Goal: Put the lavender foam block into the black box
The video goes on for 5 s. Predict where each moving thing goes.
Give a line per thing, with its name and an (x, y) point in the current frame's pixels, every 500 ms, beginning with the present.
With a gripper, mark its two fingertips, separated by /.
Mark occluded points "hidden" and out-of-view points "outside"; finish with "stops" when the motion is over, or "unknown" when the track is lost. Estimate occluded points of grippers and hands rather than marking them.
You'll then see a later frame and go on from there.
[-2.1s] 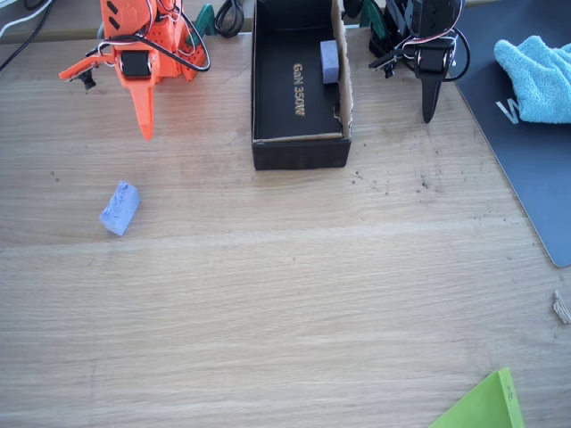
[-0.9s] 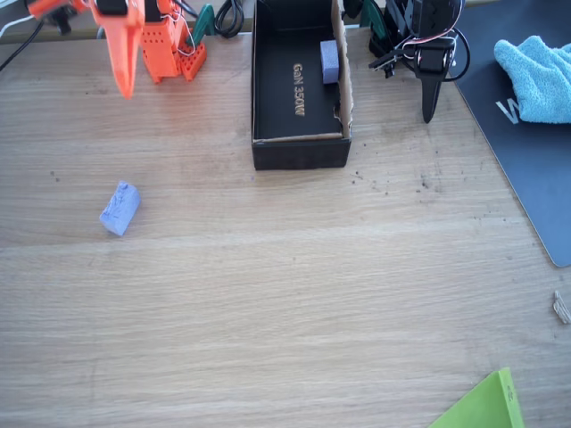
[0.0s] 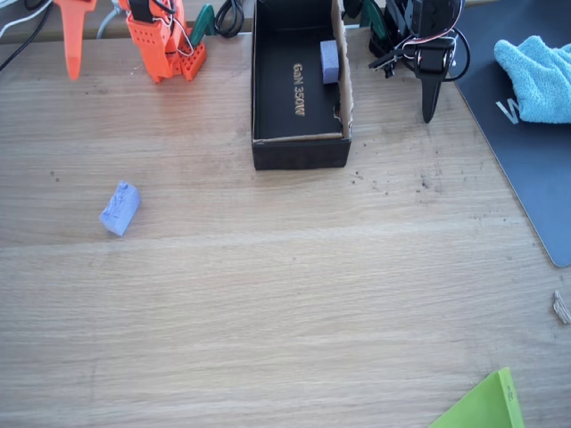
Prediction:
left gripper: (73, 79)/(75, 77) (54, 47)/(56, 44) (54, 41)/(57, 39) (60, 86)/(65, 84) (64, 103)/(69, 101) (66, 102)/(71, 100) (72, 101)/(76, 99) (74, 106)/(78, 103) (71, 130)/(76, 128) (82, 124)/(84, 121) (87, 123)/(86, 121)

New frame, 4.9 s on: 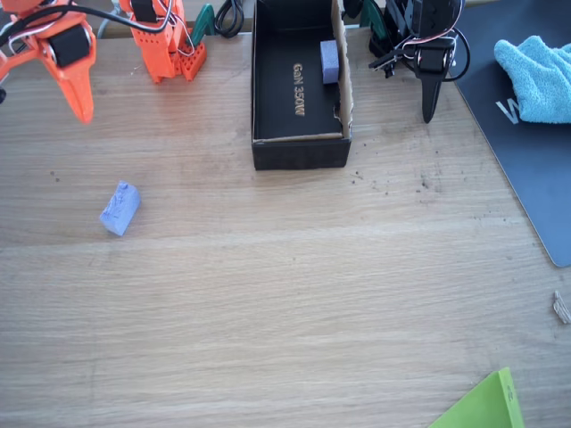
left gripper: (87, 122)/(86, 120) (90, 124)/(87, 122) (104, 137)/(85, 125) (111, 142)/(83, 126) (116, 149)/(86, 129) (107, 164)/(84, 139) (105, 172)/(83, 145) (125, 167)/(95, 145) (132, 164)/(97, 145) (126, 177)/(94, 156) (121, 192)/(91, 168)

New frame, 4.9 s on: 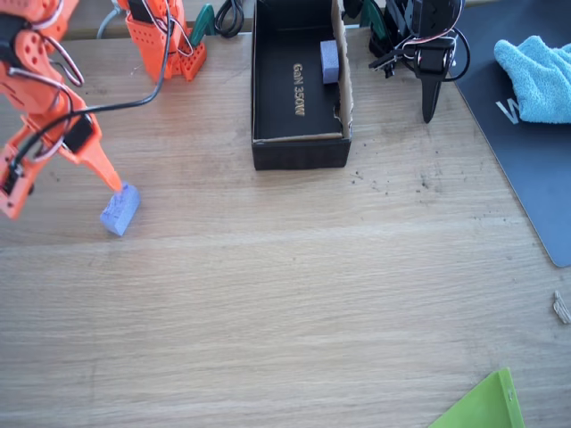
lavender foam block: (120, 208) (120, 208) (120, 208) (111, 199) (110, 188) (164, 147) (218, 106) (272, 65) (309, 82) (324, 88) (324, 88)
left gripper: (120, 191)/(90, 166) (125, 199)/(94, 176) (132, 214)/(102, 193) (120, 207)/(104, 193) (119, 197)/(103, 184) (169, 156)/(161, 141) (219, 116)/(218, 99) (269, 75)/(276, 57) (303, 69)/(304, 54) (295, 78)/(297, 65) (191, 110)/(196, 102)

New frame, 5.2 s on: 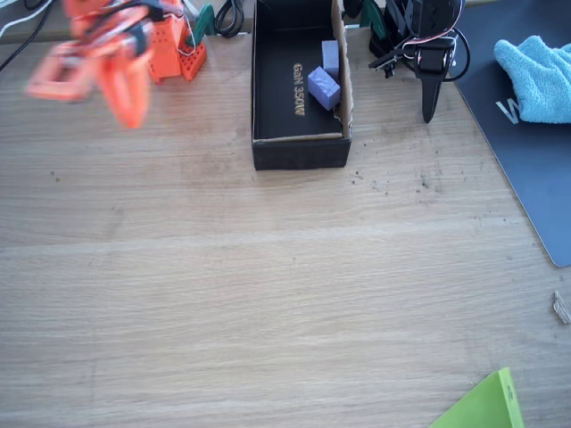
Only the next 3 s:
left gripper: (130, 127)/(137, 121) (104, 167)/(105, 160) (117, 153)/(118, 146) (132, 138)/(133, 134) (135, 138)/(136, 134) (139, 130)/(141, 127) (140, 130)/(142, 127)

